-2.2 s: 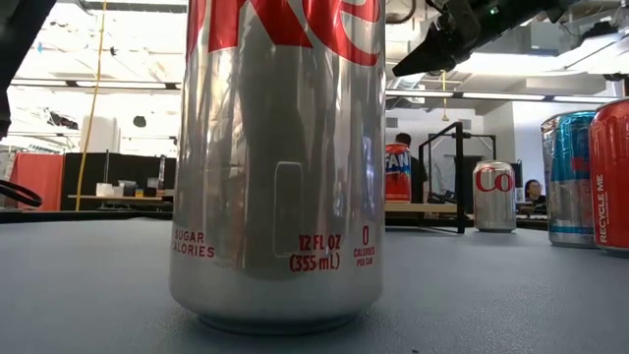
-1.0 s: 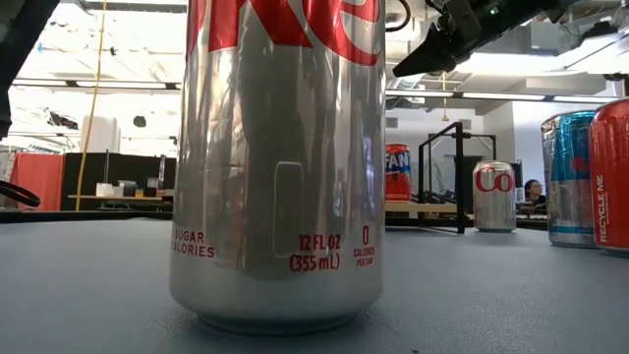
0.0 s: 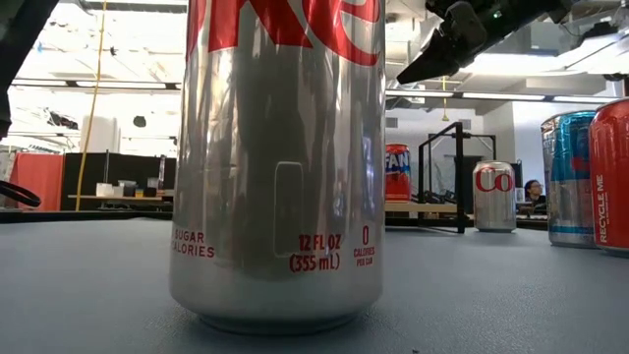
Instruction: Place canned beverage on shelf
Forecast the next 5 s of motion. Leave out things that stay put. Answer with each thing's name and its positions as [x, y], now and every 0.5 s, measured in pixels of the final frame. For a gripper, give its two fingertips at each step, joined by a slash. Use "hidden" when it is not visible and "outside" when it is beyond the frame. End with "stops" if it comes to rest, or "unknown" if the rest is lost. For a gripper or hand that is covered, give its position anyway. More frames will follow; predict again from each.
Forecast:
robot's left gripper: [302, 105]/[272, 97] [306, 121]/[276, 111] [295, 148]/[265, 138] [301, 146]/[275, 138] [302, 103]/[283, 96] [292, 111]/[287, 108] [296, 125]/[289, 122] [299, 125]/[290, 119] [300, 125]/[293, 122] [295, 101]/[290, 98] [263, 35]/[264, 26]
robot's right gripper: [399, 80]/[399, 80] [399, 79]/[399, 79] [400, 80]/[400, 80] [400, 80]/[400, 80] [400, 81]/[400, 81] [400, 80]/[400, 80] [399, 79]/[399, 79] [399, 79]/[399, 79] [399, 79]/[399, 79] [399, 79]/[399, 79] [354, 103]/[354, 103]

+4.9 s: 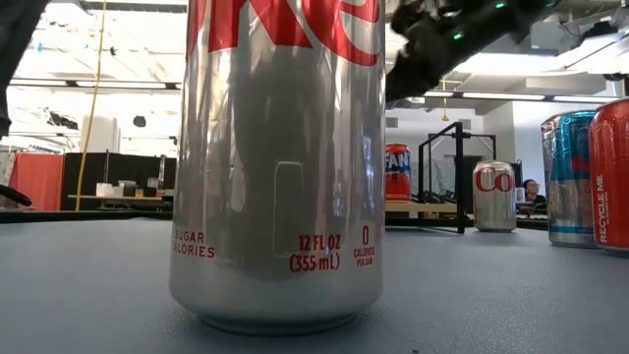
robot's left gripper: [272, 50]/[271, 42] [226, 33]/[227, 23] [196, 75]/[203, 71] [193, 80]/[199, 79] [193, 79]/[199, 78] [192, 79]/[199, 79] [191, 80]/[199, 79] [190, 83]/[197, 83] [188, 88]/[194, 89] stops
robot's right gripper: [366, 100]/[366, 100] [315, 129]/[315, 129] [300, 141]/[300, 141] [302, 139]/[302, 139] [309, 145]/[309, 145] [304, 146]/[304, 146] [275, 92]/[275, 92] [264, 108]/[264, 108] [273, 113]/[273, 113] [277, 116]/[277, 116] [280, 119]/[280, 119]

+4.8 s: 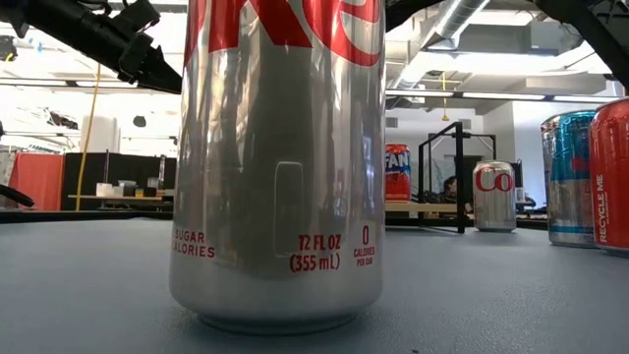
robot's left gripper: [188, 88]/[194, 89] [188, 89]/[194, 90] [188, 90]/[194, 91] [188, 90]/[194, 90] [187, 91]/[194, 89] [184, 53]/[186, 39] [168, 61]/[168, 44] [174, 106]/[178, 94] [173, 119]/[177, 111] stops
robot's right gripper: [280, 119]/[280, 119] [281, 91]/[281, 91] [309, 95]/[309, 95] [309, 129]/[309, 129] [362, 93]/[362, 93] [448, 52]/[448, 52] [465, 91]/[465, 91] [488, 118]/[488, 118] [499, 119]/[507, 122] [492, 147]/[506, 152] [487, 163]/[498, 166]

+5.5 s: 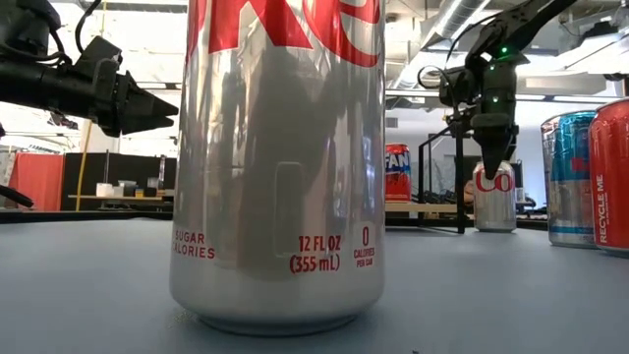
silver Diet Coke can: [494, 197] [494, 197] [492, 168] [418, 94] hidden hidden hidden hidden hidden hidden hidden
robot's right gripper: [488, 178]/[494, 181] [490, 180]/[495, 183] [488, 150]/[495, 152] [428, 66]/[437, 70] [365, 86]/[370, 94] [348, 117]/[352, 125] [351, 139]/[355, 146] [350, 138]/[355, 146] [359, 99]/[360, 113] [353, 114]/[356, 119] [347, 119]/[351, 128]

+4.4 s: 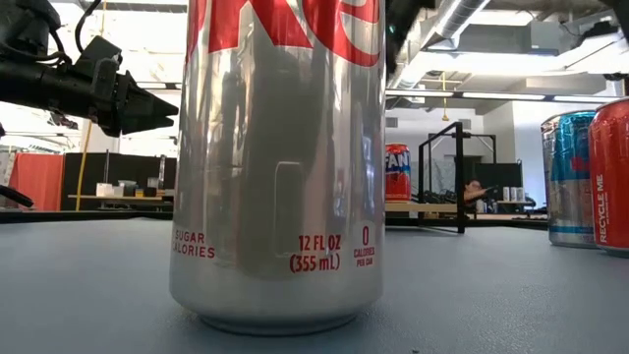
robot's right gripper: [352, 103]/[354, 111] [350, 117]/[354, 126] [347, 135]/[353, 143] [347, 137]/[355, 145] [343, 138]/[359, 144] [335, 133]/[353, 141] [328, 105]/[344, 114] [332, 123]/[340, 126] [354, 145]/[354, 145] stops

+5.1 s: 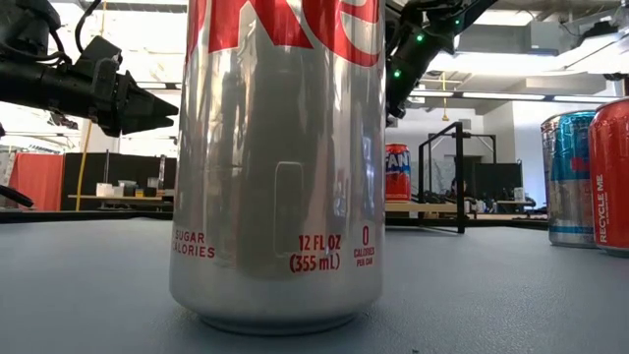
robot's right gripper: [352, 145]/[352, 145] [344, 139]/[344, 139] [347, 140]/[347, 140] [343, 138]/[343, 138] [374, 67]/[374, 67] [517, 0]/[517, 0] outside outside outside outside outside

